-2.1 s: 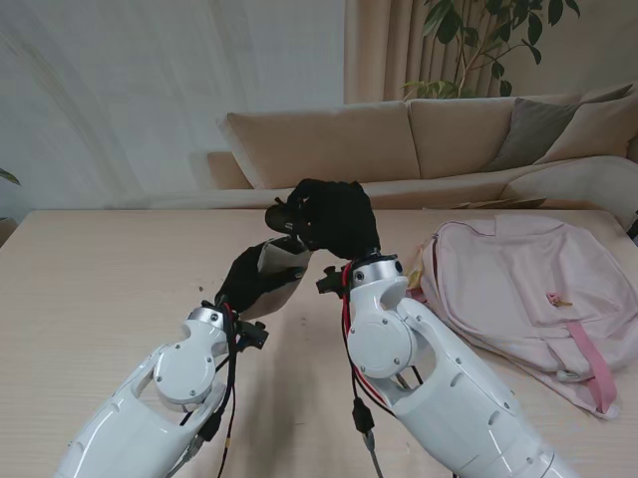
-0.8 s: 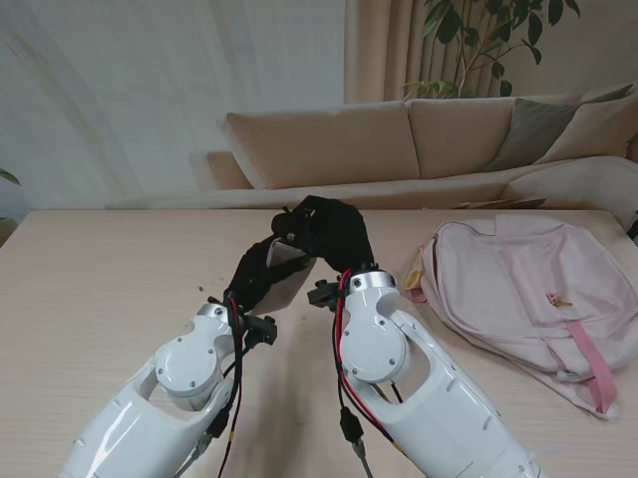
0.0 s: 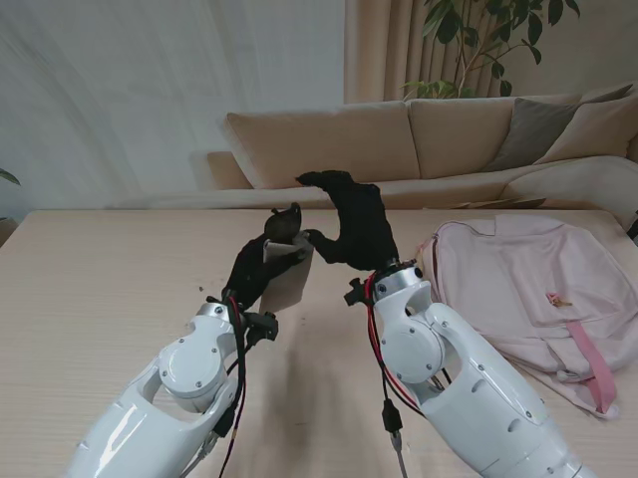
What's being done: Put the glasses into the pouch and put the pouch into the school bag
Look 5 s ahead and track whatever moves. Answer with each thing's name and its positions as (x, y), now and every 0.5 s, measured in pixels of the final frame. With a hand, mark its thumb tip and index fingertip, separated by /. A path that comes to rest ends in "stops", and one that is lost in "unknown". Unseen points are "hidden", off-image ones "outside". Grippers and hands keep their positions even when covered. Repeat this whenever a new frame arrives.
dark sunglasses: (282, 239) (282, 241) (280, 248) (278, 254) (277, 254) (277, 255) (278, 257) (279, 260) hidden hidden hidden
left robot hand: (304, 255)/(274, 232) (302, 254)/(272, 232) (300, 253)/(270, 229) (298, 252)/(269, 227) (297, 250)/(267, 226) (295, 250)/(266, 226) (295, 251)/(265, 227) (297, 250)/(266, 226) (296, 252)/(268, 226) (291, 251)/(260, 228) (291, 254)/(261, 231)
right robot hand: (304, 234)/(296, 179) (272, 264)/(266, 203) (271, 272)/(267, 213) (271, 279)/(268, 221) (278, 277)/(275, 219) (280, 282)/(274, 225) (275, 291)/(266, 237) (271, 287)/(260, 239) (269, 290)/(267, 242) (326, 280)/(332, 220) (404, 318)/(427, 263)

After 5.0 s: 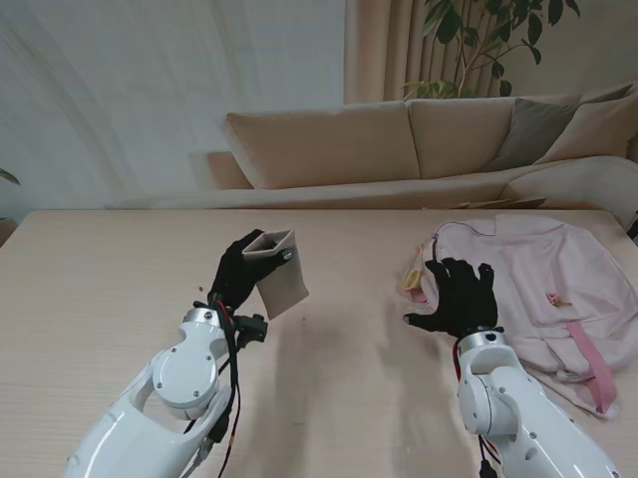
beige glasses pouch: (277, 273) (280, 273) (282, 273) (282, 274) (283, 274) (283, 274) (282, 274) (278, 277) (261, 287) (244, 293) (240, 283)
pink school bag: (533, 299) (534, 298) (535, 297) (535, 297) (535, 297) (535, 297) (535, 297) (532, 297) (502, 297) (411, 300) (382, 301)
left robot hand: (291, 254)/(261, 231) (294, 254)/(265, 231) (297, 254)/(268, 231) (297, 255)/(268, 232) (297, 255)/(268, 232) (297, 255)/(268, 232) (296, 255)/(268, 233) (292, 258)/(264, 235) (277, 269)/(248, 246) (258, 276)/(229, 254) (254, 266)/(224, 244)
right robot hand: (404, 318)/(427, 263) (428, 319)/(439, 267) (452, 321)/(451, 271) (458, 314)/(461, 267) (457, 301)/(466, 264) (457, 289)/(471, 261) (458, 292)/(468, 261) (452, 295)/(457, 263) (410, 294)/(410, 267) (328, 307)/(321, 280) (305, 296)/(301, 273)

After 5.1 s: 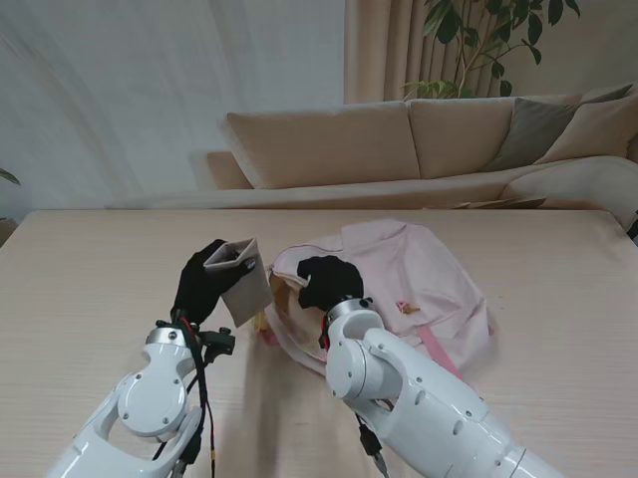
beige glasses pouch: (240, 281) (266, 279) (294, 285) (325, 301) (326, 307) (327, 311) hidden hidden hidden hidden hidden
pink school bag: (380, 301) (379, 301) (380, 301) (384, 301) (381, 300) (378, 300) (376, 300) (375, 300) (372, 301) (365, 303) (340, 309)
left robot hand: (254, 263)/(223, 241) (282, 265)/(257, 242) (306, 278)/(287, 253) (327, 309)/(316, 278) (326, 328)/(324, 289) (326, 339)/(328, 297) (327, 339)/(327, 304) (328, 339)/(327, 311) (321, 339)/(320, 314) (298, 351)/(293, 328) (266, 357)/(263, 341)
right robot hand: (303, 293)/(300, 271) (309, 274)/(309, 254) (310, 264)/(312, 246) (304, 267)/(306, 250) (303, 269)/(301, 253) (301, 272)/(297, 257) (297, 277)/(293, 262) (293, 282)/(289, 267) (290, 285)/(286, 270) (294, 283)/(290, 267) (296, 286)/(293, 272)

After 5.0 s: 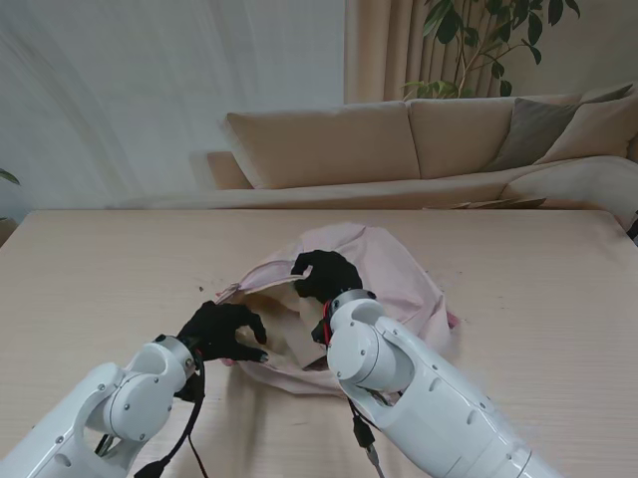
pink school bag: (340, 309) (338, 311) (337, 314) (337, 314) (337, 314) (355, 298) stops
left robot hand: (266, 357)/(263, 341) (267, 308)/(260, 290) (250, 296)/(243, 271) (249, 297)/(241, 270) (251, 296)/(242, 270) (220, 296)/(209, 283) (223, 317)/(216, 285) (236, 317)/(231, 273) (243, 310)/(236, 269) (242, 302)/(234, 262) (242, 301)/(236, 275)
right robot hand: (296, 286)/(293, 272) (286, 300)/(289, 281) (254, 375)/(256, 320) (255, 401)/(254, 329) (282, 377)/(271, 325) (303, 330)/(294, 296) (308, 318)/(301, 283) (312, 318)/(306, 284) (312, 318)/(306, 285) (313, 316)/(306, 284) (316, 308)/(308, 280)

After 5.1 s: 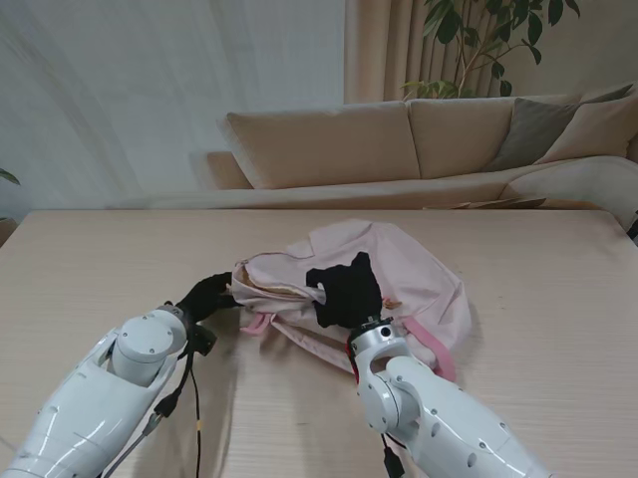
pink school bag: (360, 298) (355, 286) (352, 274) (353, 266) (354, 266) (347, 274) (344, 277) (345, 277) (346, 279) (354, 279) (378, 277)
left robot hand: (242, 301)/(236, 278) (245, 309)/(232, 295) (242, 310)/(226, 301) (239, 308)/(228, 299) (243, 311)/(233, 298) (247, 306)/(233, 295) (250, 310)/(234, 299) (258, 325)/(239, 308) (267, 342)/(247, 320) (266, 342)/(252, 321) (267, 336)/(255, 318)
right robot hand: (316, 307)/(308, 279) (324, 288)/(317, 260) (331, 276)/(326, 247) (340, 269)/(337, 240) (337, 278)/(335, 249) (312, 309)/(312, 272) (293, 301)/(284, 268) (279, 287)/(251, 267) (268, 303)/(229, 289) (283, 305)/(260, 293) (305, 306)/(290, 290)

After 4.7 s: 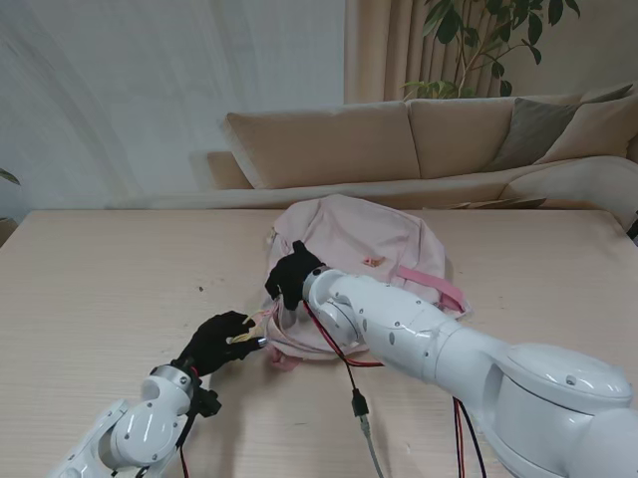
pink school bag: (357, 279) (390, 277) (400, 277) (400, 277) (398, 278) (398, 281) (384, 296) (358, 316) stops
left robot hand: (265, 342)/(253, 322) (270, 332)/(258, 315) (265, 332)/(253, 314) (262, 331)/(250, 313) (259, 328)/(247, 312) (257, 324)/(245, 308) (254, 316)/(242, 301) (252, 310)/(238, 295) (255, 316)/(239, 299) (260, 325)/(241, 306) (260, 329)/(242, 309)
right robot hand: (289, 306)/(272, 295) (314, 307)/(301, 290) (315, 294)/(311, 270) (351, 312)/(343, 279) (400, 342)/(385, 300) (425, 357)/(408, 318) (383, 365)/(372, 339) (316, 356)/(314, 325) (296, 299)/(299, 262) (278, 281)/(279, 239) (277, 281)/(270, 252)

